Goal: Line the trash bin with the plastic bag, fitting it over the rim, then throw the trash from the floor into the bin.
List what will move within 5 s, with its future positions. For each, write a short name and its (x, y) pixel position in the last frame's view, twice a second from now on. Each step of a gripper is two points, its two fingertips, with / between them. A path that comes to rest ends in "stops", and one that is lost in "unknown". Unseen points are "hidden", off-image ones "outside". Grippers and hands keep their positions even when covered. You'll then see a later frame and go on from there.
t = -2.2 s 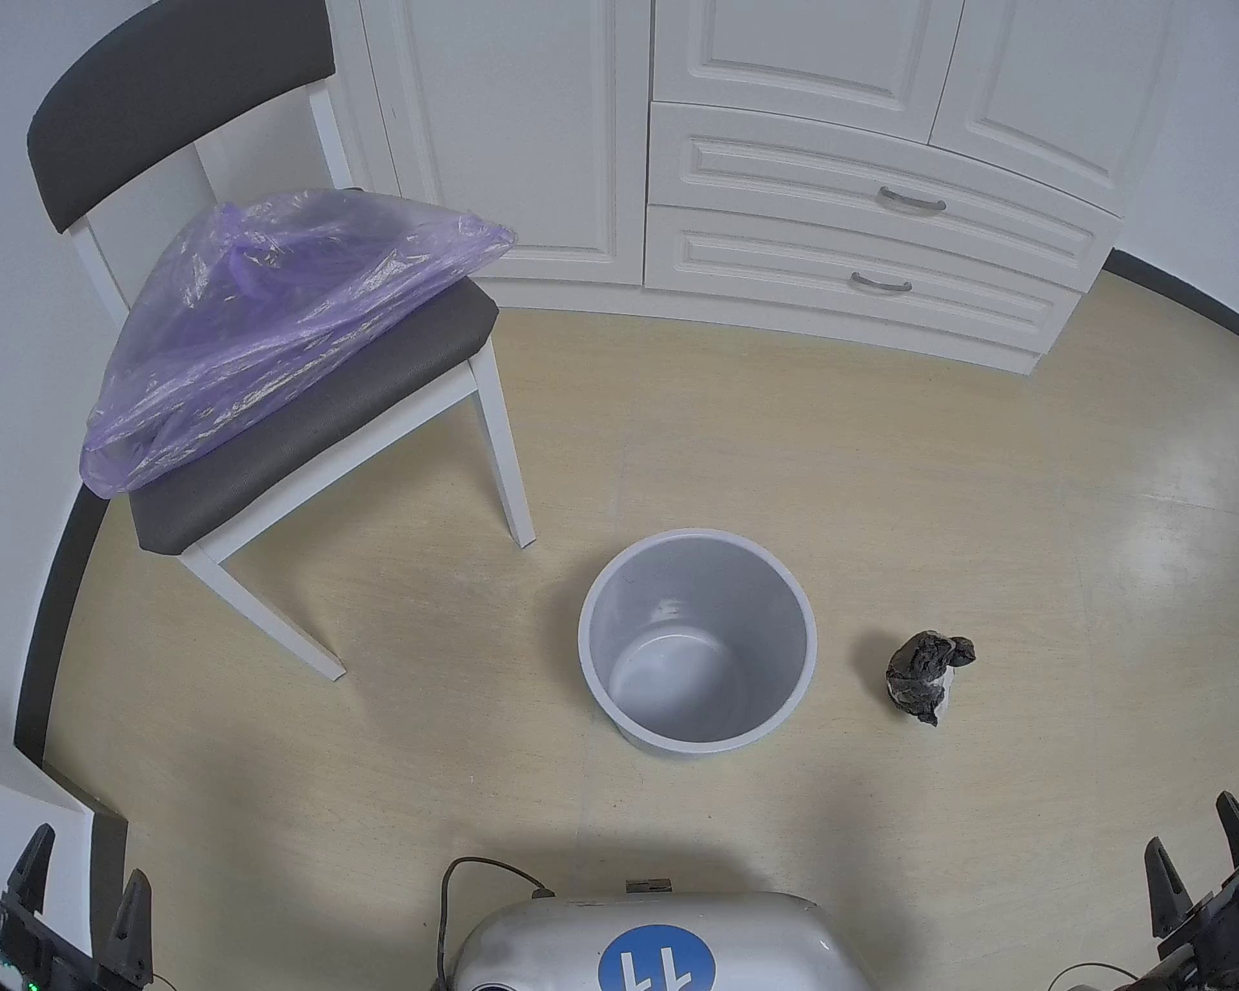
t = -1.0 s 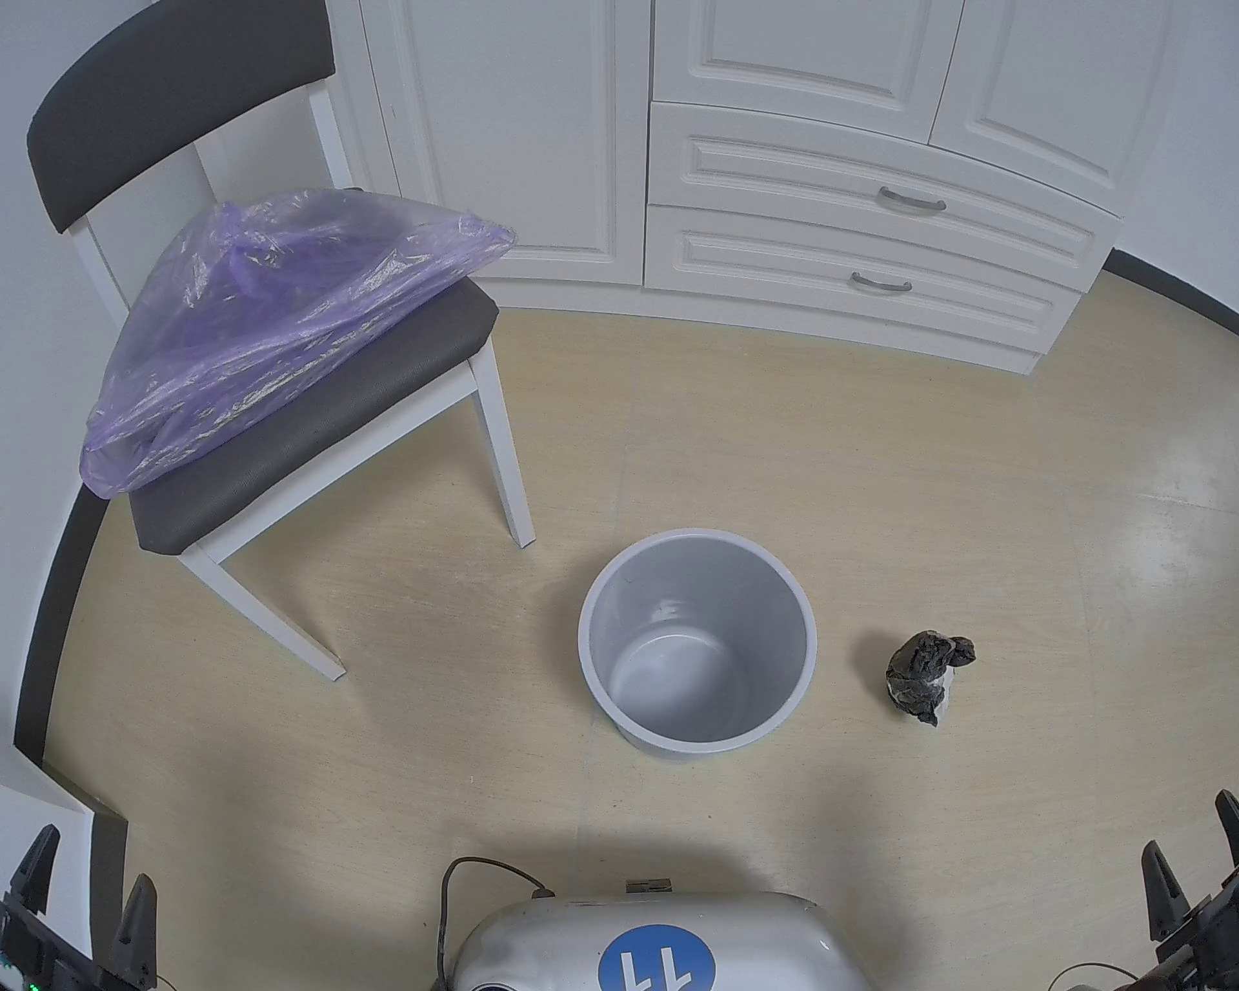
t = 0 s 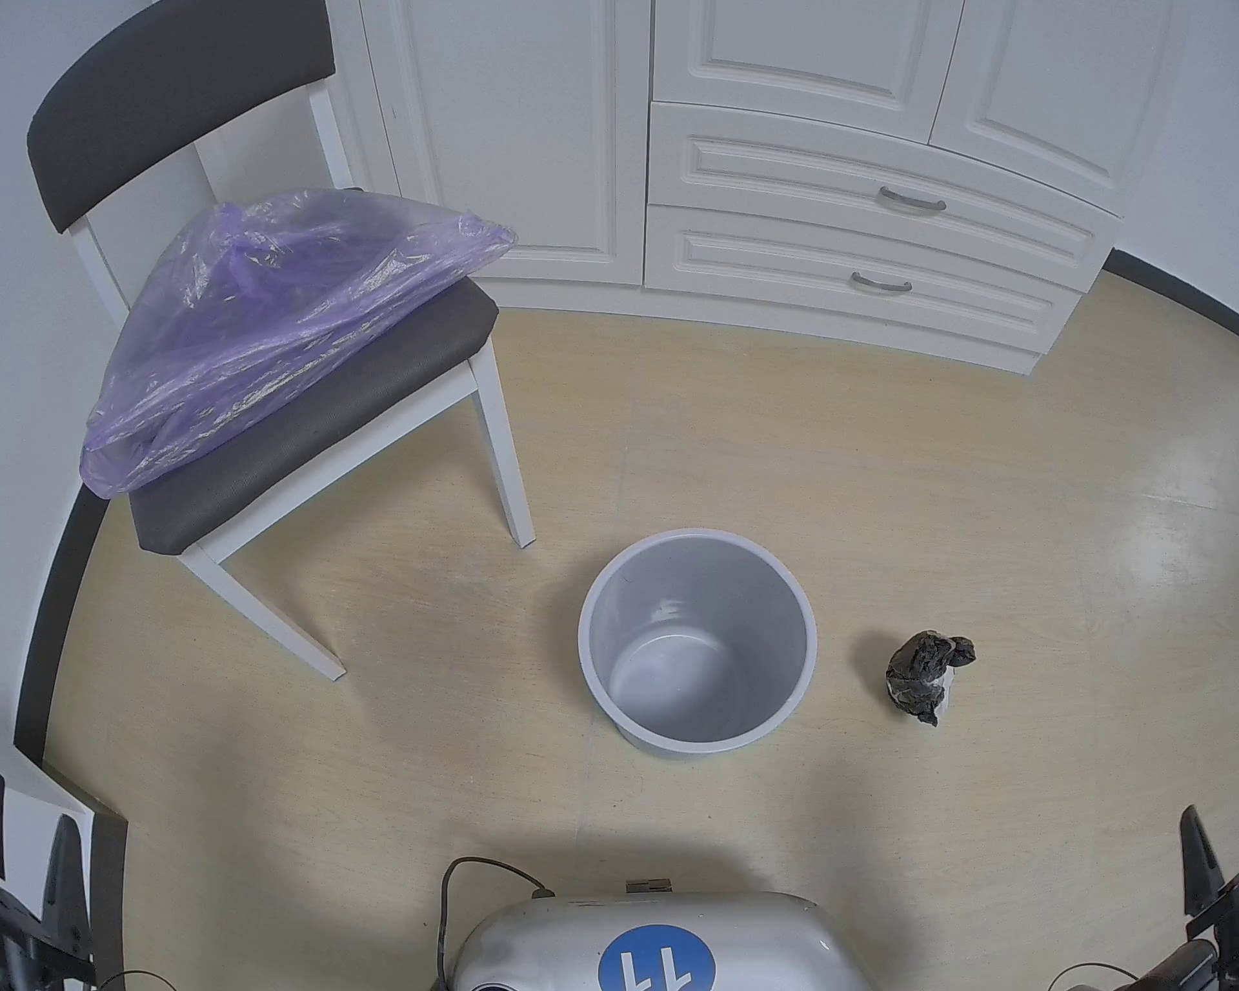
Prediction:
robot's left gripper: (1, 778)/(68, 817) (1, 774)/(83, 832) outside/(48, 663) outside/(67, 535) outside/(68, 480) outside/(65, 497) (10, 467)/(73, 490) (23, 466)/(85, 488) (39, 444)/(102, 457) (52, 444)/(115, 444) (67, 446)/(116, 447)
robot's right gripper: (1189, 811)/outside (1236, 740)/outside outside (1153, 506)/(1209, 494) (1142, 547)/(1205, 521) (1153, 476)/(1209, 490) (1146, 438)/(1202, 466) (1158, 294)/(1201, 364) (1162, 188)/(1195, 285) (1164, 171)/(1196, 272) (1171, 172)/(1200, 273)

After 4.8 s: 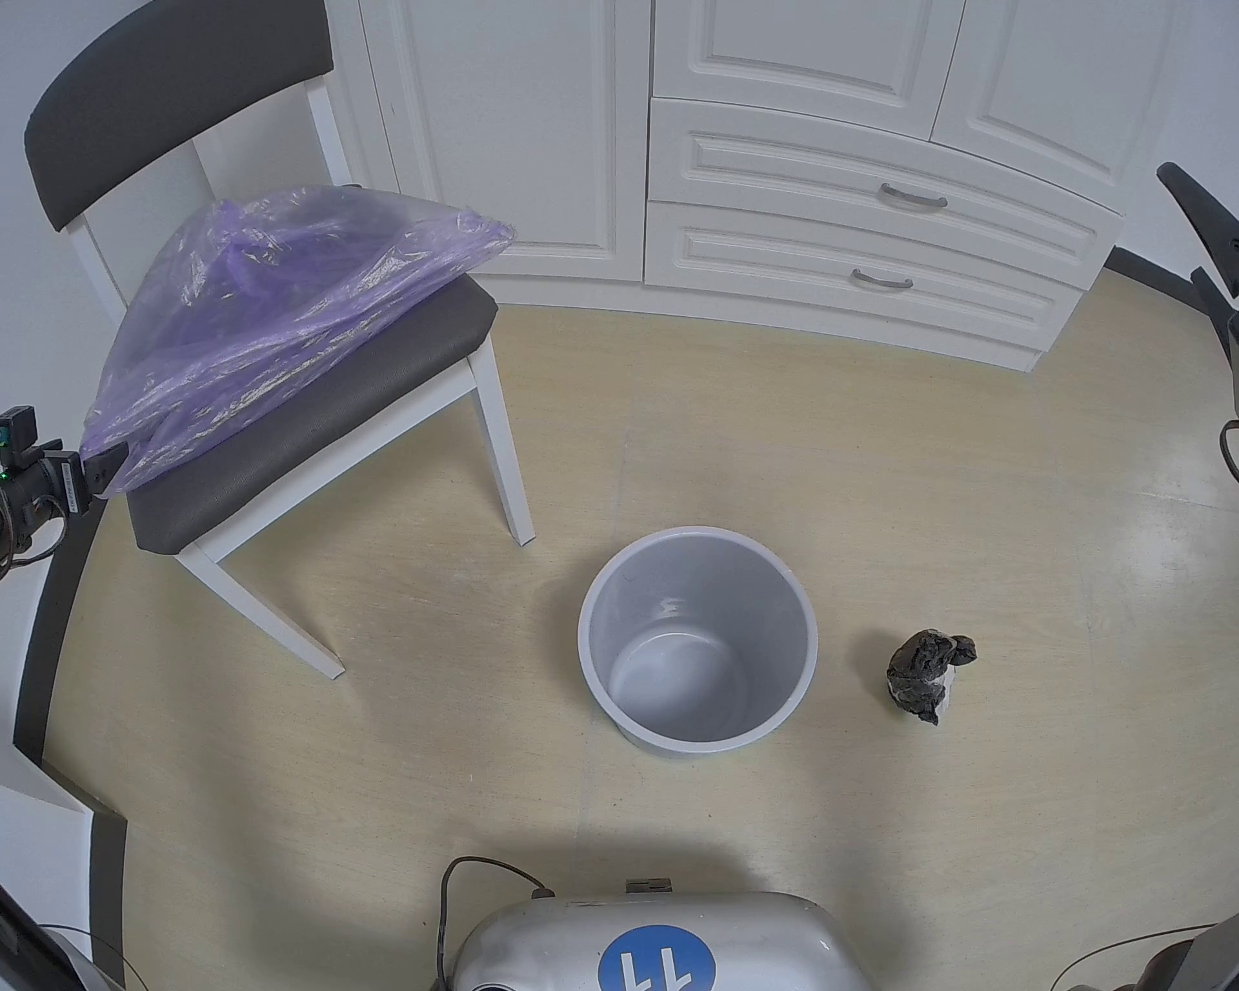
purple plastic bag: (267, 317) (267, 317) (264, 316) (259, 314) (275, 316) (306, 314) (333, 351) (360, 389) (399, 487) (453, 625) (502, 735)
robot's left gripper: (58, 447)/(121, 447) (91, 448)/(94, 448) (78, 406)/(82, 406) (65, 401)/(68, 401) (102, 383)/(105, 383) (159, 365)/(163, 366) (204, 395)/(208, 397) (241, 453)/(245, 458) (356, 580)/(361, 589) (474, 731)/(480, 742) (485, 758)/(491, 770)
robot's right gripper: (1168, 171)/(1198, 272) (1169, 182)/(1198, 281) (1125, 252)/(1172, 326) (985, 292)/(1084, 316) (922, 374)/(1026, 392) (804, 434)/(923, 439) (772, 477)/(901, 465) (769, 492)/(900, 476) (771, 514)/(901, 491) (777, 510)/(909, 484) (734, 564)/(871, 523)

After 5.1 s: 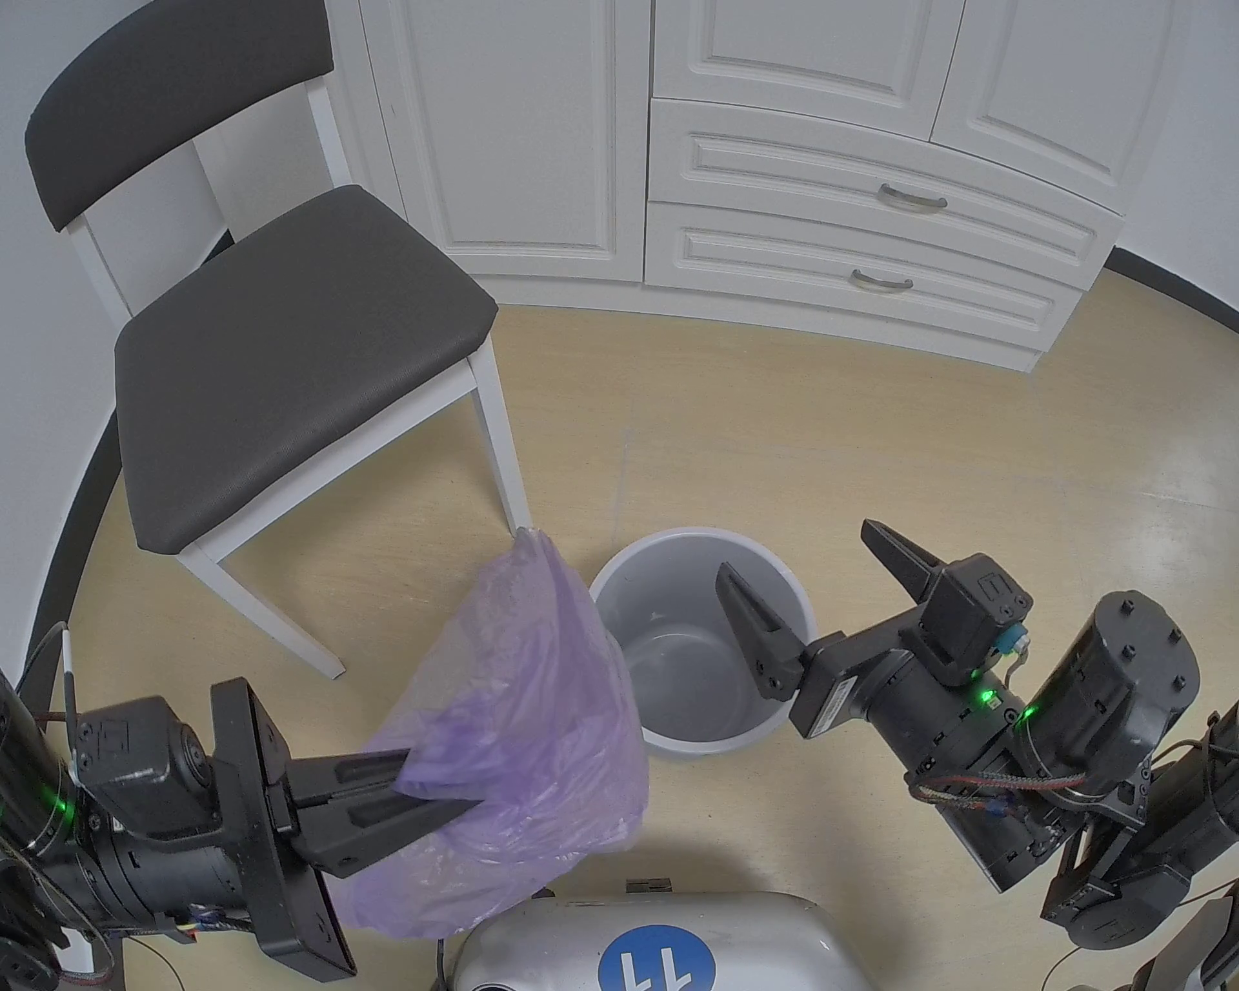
purple plastic bag: (511, 755) (552, 790) (550, 788) (511, 715) (496, 644) (521, 654) (491, 594) (460, 537) (440, 497) (434, 491) (424, 506)
robot's left gripper: (484, 758)/(490, 770) (507, 837)/(512, 850) (463, 745)/(469, 757) (396, 519)/(401, 525) (412, 438)/(418, 442) (399, 513)/(403, 519) (375, 443)/(378, 447) (340, 354)/(343, 355) (310, 330)/(312, 331) (296, 326)/(298, 327) (286, 325)/(287, 327)
robot's right gripper: (728, 573)/(864, 531) (671, 573)/(802, 542) (693, 656)/(810, 607) (654, 811)/(772, 715) (616, 844)/(733, 746) (692, 743)/(807, 664) (719, 754)/(831, 672) (685, 775)/(792, 701) (712, 705)/(814, 655) (688, 650)/(787, 624) (676, 664)/(773, 638)

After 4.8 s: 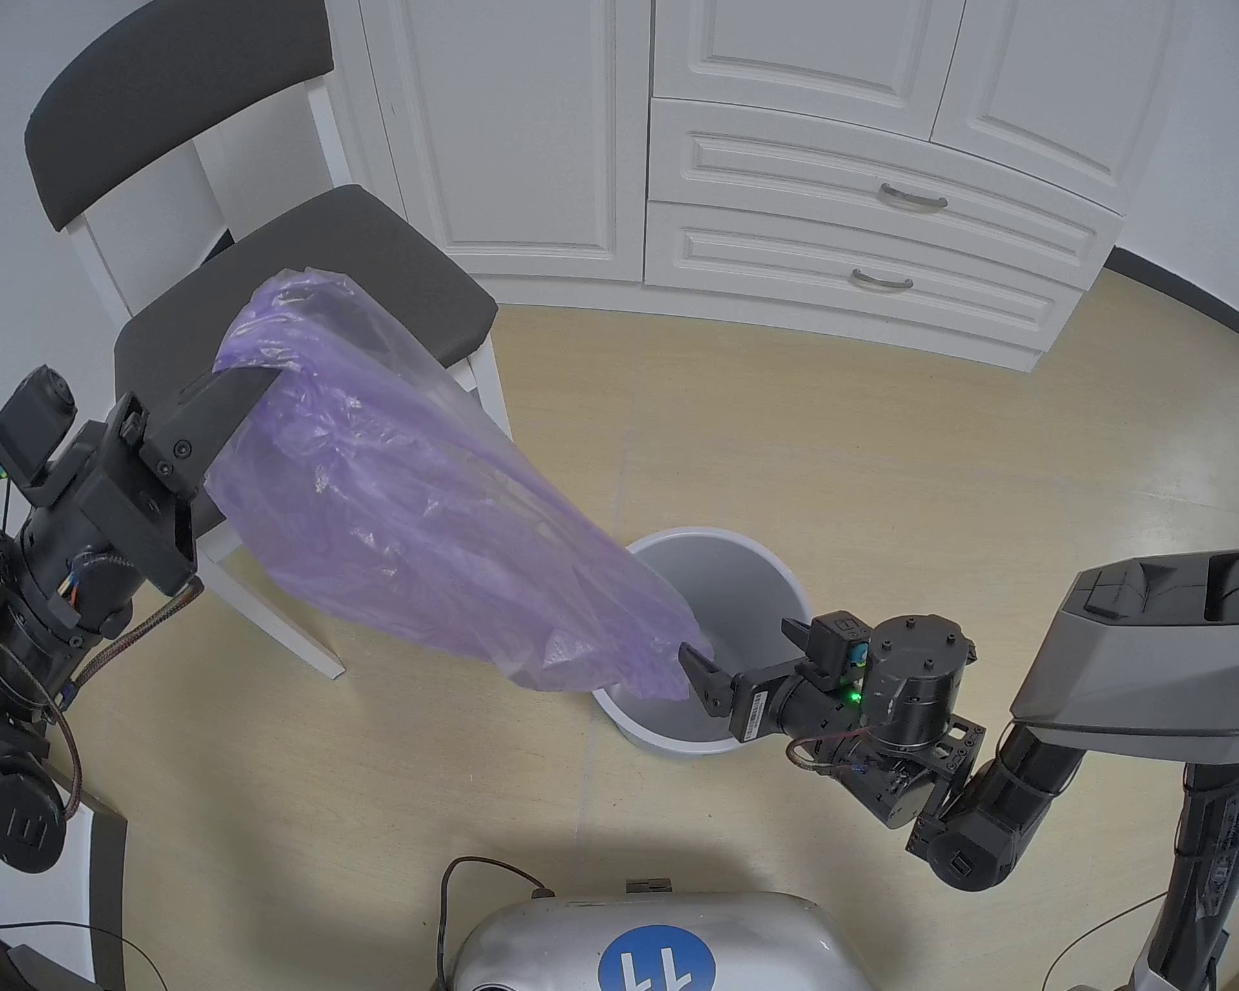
purple plastic bag: (430, 495) (414, 523) (385, 550) (370, 538) (367, 541) (365, 543) (388, 550) (428, 559) (468, 569) (539, 568) (618, 565)
robot's left gripper: (289, 327)/(291, 328) (289, 327)/(290, 329) (246, 312)/(245, 314) (217, 276)/(216, 278) (213, 260)/(211, 262) (211, 262)/(210, 263) (208, 261)/(207, 262) (212, 271)/(211, 273) (314, 340)/(316, 341) (407, 496)/(409, 501) (528, 638)/(532, 642)
robot's right gripper: (688, 649)/(784, 625) (630, 707)/(730, 675) (569, 760)/(668, 734) (555, 741)/(655, 721) (553, 764)/(651, 742) (555, 773)/(652, 751) (557, 778)/(653, 756) (604, 749)/(609, 748) (671, 658)/(676, 657) (824, 561)/(830, 559) (931, 496)/(936, 494)

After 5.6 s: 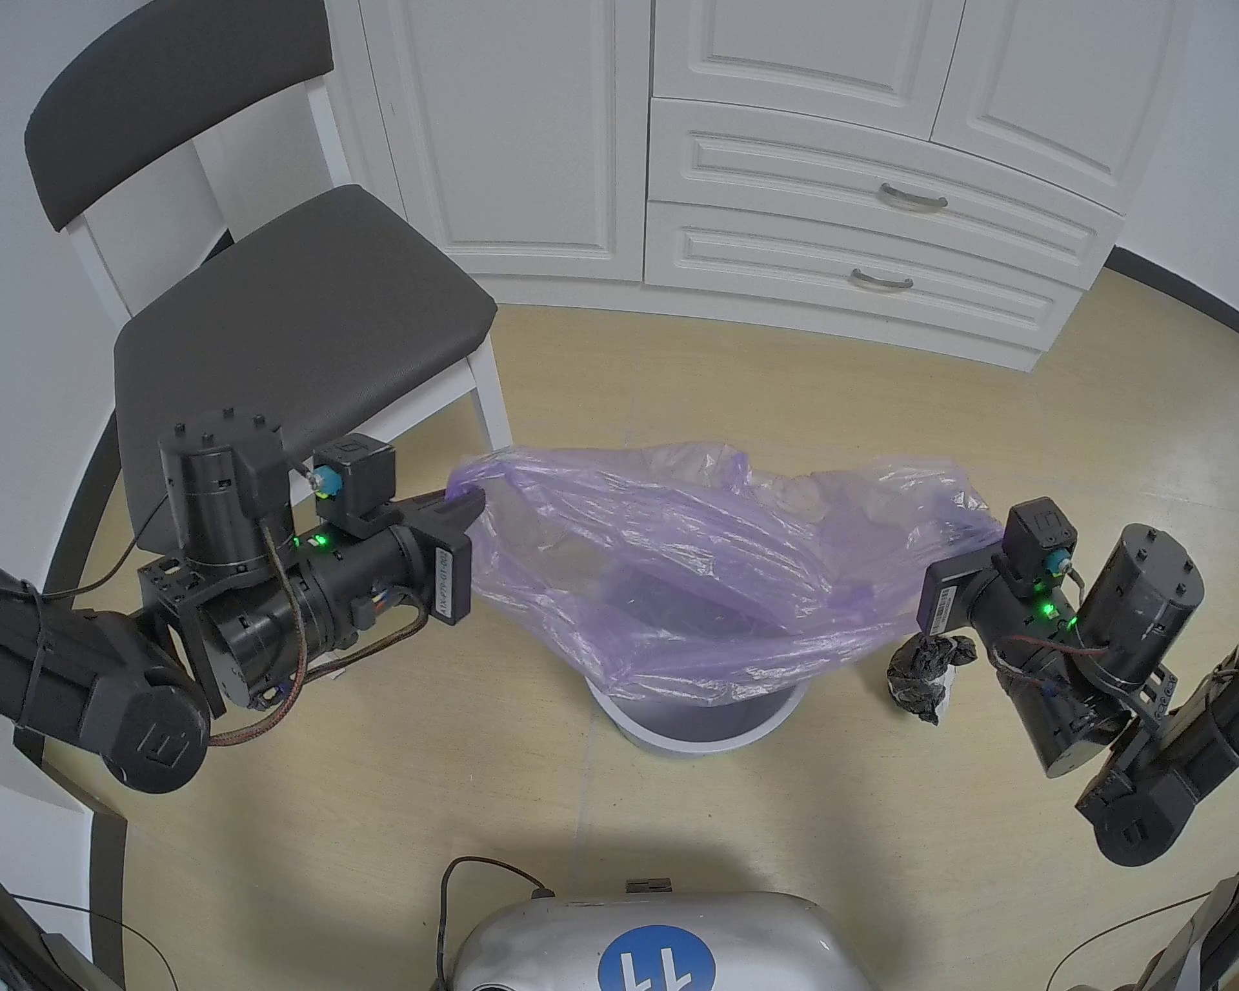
purple plastic bag: (712, 561) (703, 554) (694, 546) (685, 546) (672, 575) (694, 584) (735, 605) (750, 616) (747, 630) (734, 646) (722, 651)
robot's left gripper: (474, 495)/(481, 497) (474, 534)/(480, 537) (418, 512)/(424, 515) (379, 498)/(385, 500) (365, 487)/(370, 490) (428, 437)/(434, 439) (618, 487)/(626, 490) (686, 541)/(693, 544) (678, 561)/(685, 564) (682, 580)/(688, 583) (680, 573)/(686, 575)
robot's right gripper: (938, 500)/(944, 499) (918, 515)/(924, 514) (952, 532)/(958, 530) (979, 558)/(984, 556) (988, 586)/(993, 584) (966, 573)/(971, 570) (878, 532)/(884, 530) (807, 517)/(813, 515) (802, 530)/(809, 528) (780, 552)/(786, 551) (775, 565)/(781, 564)

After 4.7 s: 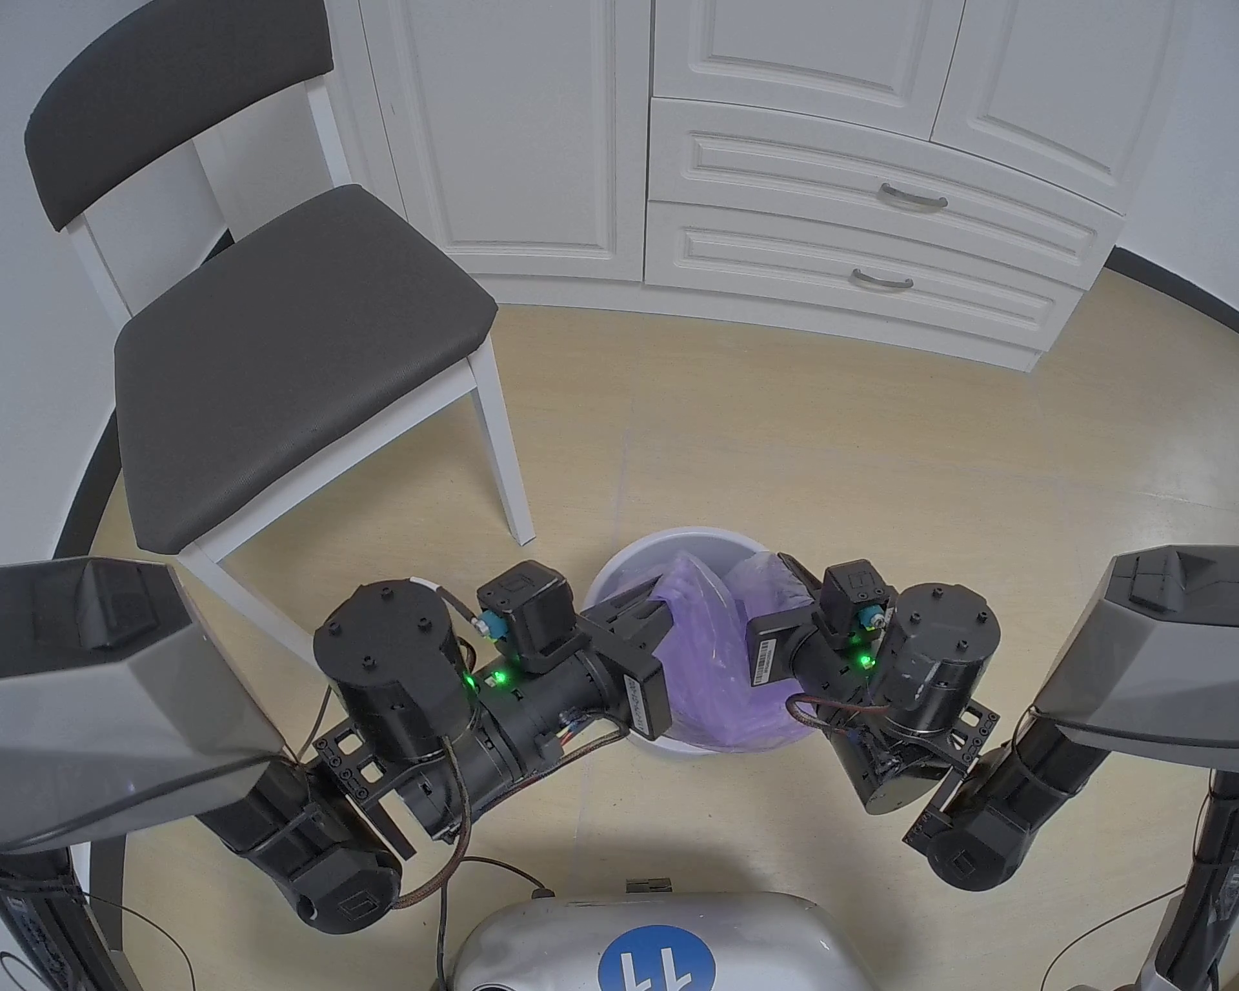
purple plastic bag: (728, 652) (718, 650) (694, 641) (692, 645) (699, 646) (707, 646) (713, 644) (719, 646) (724, 652) (726, 662) (724, 670)
robot's left gripper: (681, 579)/(687, 582) (676, 567)/(682, 568) (662, 545)/(668, 546) (658, 543)/(662, 542) (629, 542)/(634, 542) (555, 571)/(560, 572) (510, 553)/(515, 555) (503, 569)/(507, 571) (517, 581)/(521, 583) (549, 593)/(554, 594) (529, 651)/(534, 653)
robot's right gripper: (774, 563)/(780, 561) (770, 571)/(776, 570) (733, 540)/(738, 540) (723, 554)/(728, 554) (778, 538)/(782, 538) (875, 572)/(880, 571) (921, 607)/(925, 605) (941, 646)/(945, 642) (937, 646)/(940, 642) (924, 607)/(928, 605) (935, 681)/(938, 678)

